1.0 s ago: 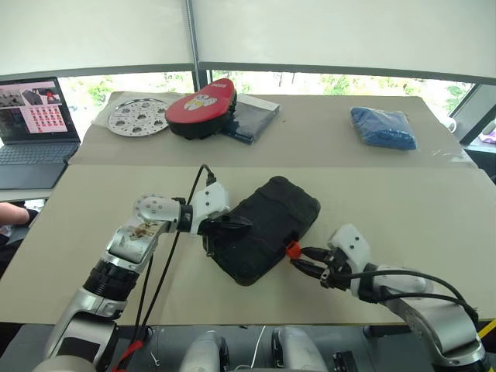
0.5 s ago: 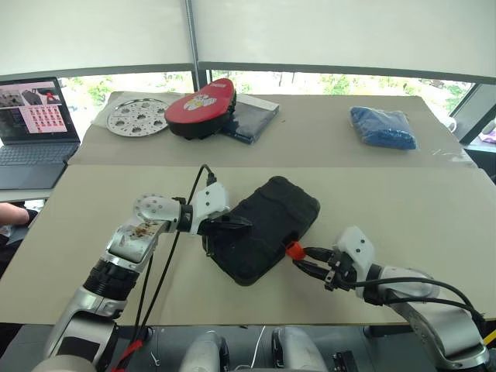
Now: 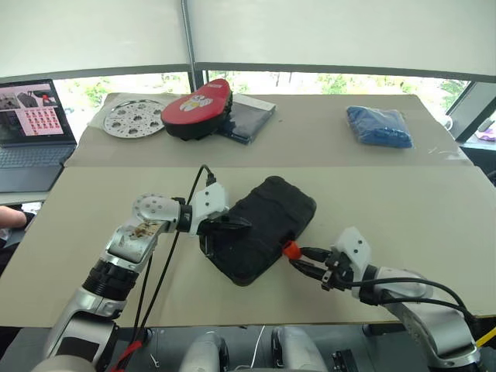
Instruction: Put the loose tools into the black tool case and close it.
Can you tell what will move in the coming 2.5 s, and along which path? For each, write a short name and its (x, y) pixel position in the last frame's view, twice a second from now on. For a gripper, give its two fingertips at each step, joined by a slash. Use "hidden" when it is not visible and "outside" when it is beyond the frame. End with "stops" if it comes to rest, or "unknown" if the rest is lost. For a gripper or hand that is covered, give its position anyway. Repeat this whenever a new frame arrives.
orange tool case latch: (291, 250) (291, 250) (290, 249) (290, 248) (285, 245) (282, 243)
right gripper: (289, 260)/(299, 250) (291, 259)/(299, 251) (294, 258)/(298, 252) (289, 257)/(291, 254) (283, 254)/(284, 252) (279, 253)/(281, 250)

